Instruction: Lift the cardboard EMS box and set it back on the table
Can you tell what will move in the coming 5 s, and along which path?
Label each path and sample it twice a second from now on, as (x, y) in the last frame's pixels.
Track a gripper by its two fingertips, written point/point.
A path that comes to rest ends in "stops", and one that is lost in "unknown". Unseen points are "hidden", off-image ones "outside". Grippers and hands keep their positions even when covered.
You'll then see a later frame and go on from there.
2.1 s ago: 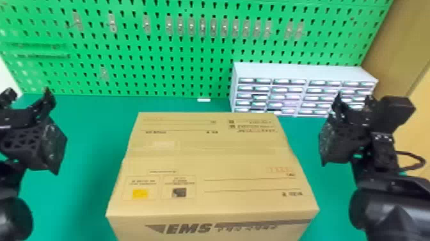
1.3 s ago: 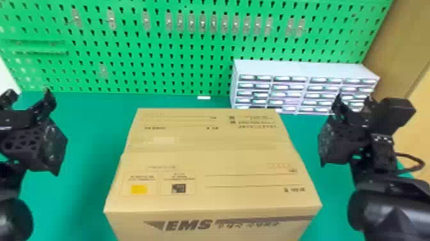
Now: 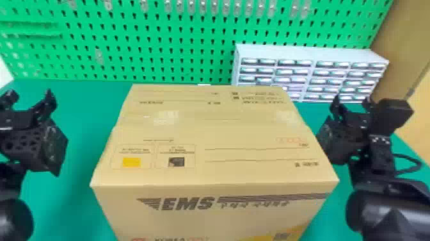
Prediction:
cardboard EMS box: (213, 167) (213, 167) (213, 167) (213, 167) (213, 167) (210, 167) (196, 166) (191, 166) (191, 165) (188, 160) (178, 143)
left gripper: (13, 92)/(50, 90) (9, 95)/(46, 93) (18, 112)/(53, 110) (26, 114)/(60, 111) (39, 111)/(72, 110) (56, 108)/(87, 107) (69, 106)/(99, 106) (73, 104)/(103, 104) (73, 104)/(103, 104) (69, 100)/(100, 99) (49, 82)/(82, 80)
right gripper: (336, 96)/(366, 98) (342, 100)/(372, 102) (342, 119)/(371, 123) (344, 121)/(373, 126) (330, 116)/(357, 120) (310, 111)/(336, 113) (292, 107)/(317, 109) (286, 105)/(312, 106) (285, 104)/(310, 106) (283, 98)/(308, 100) (278, 75)/(305, 76)

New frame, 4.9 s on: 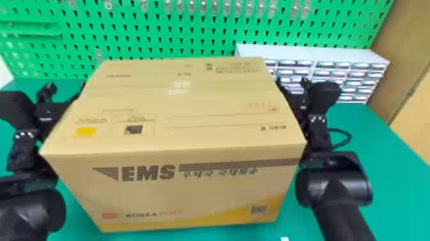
cardboard EMS box: (179, 145) (175, 137) (175, 137) (175, 137) (176, 138) (177, 139) (180, 149) (186, 166) stops
left gripper: (52, 84)/(84, 82) (40, 73)/(75, 71) (40, 73)/(75, 71) (40, 73)/(75, 71) (41, 73)/(76, 71) (42, 73)/(76, 72) (49, 83)/(82, 81) (64, 102)/(94, 101) (70, 112)/(99, 111) (55, 113)/(86, 110) (22, 113)/(56, 110)
right gripper: (277, 77)/(304, 79) (279, 64)/(307, 65) (279, 64)/(307, 65) (279, 65)/(307, 66) (279, 65)/(308, 67) (279, 66)/(308, 68) (281, 80)/(308, 80) (280, 103)/(306, 104) (280, 116)/(306, 117) (292, 118)/(318, 119) (331, 117)/(358, 120)

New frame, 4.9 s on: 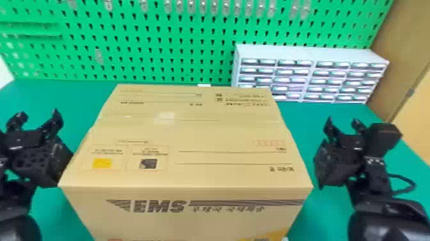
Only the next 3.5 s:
left gripper: (23, 113)/(56, 110) (19, 112)/(54, 109) (18, 111)/(53, 108) (17, 109)/(52, 106) (17, 107)/(51, 104) stops
right gripper: (329, 117)/(356, 120) (337, 118)/(365, 120) (338, 116)/(366, 119) (339, 114)/(368, 117) (341, 113)/(371, 116) stops

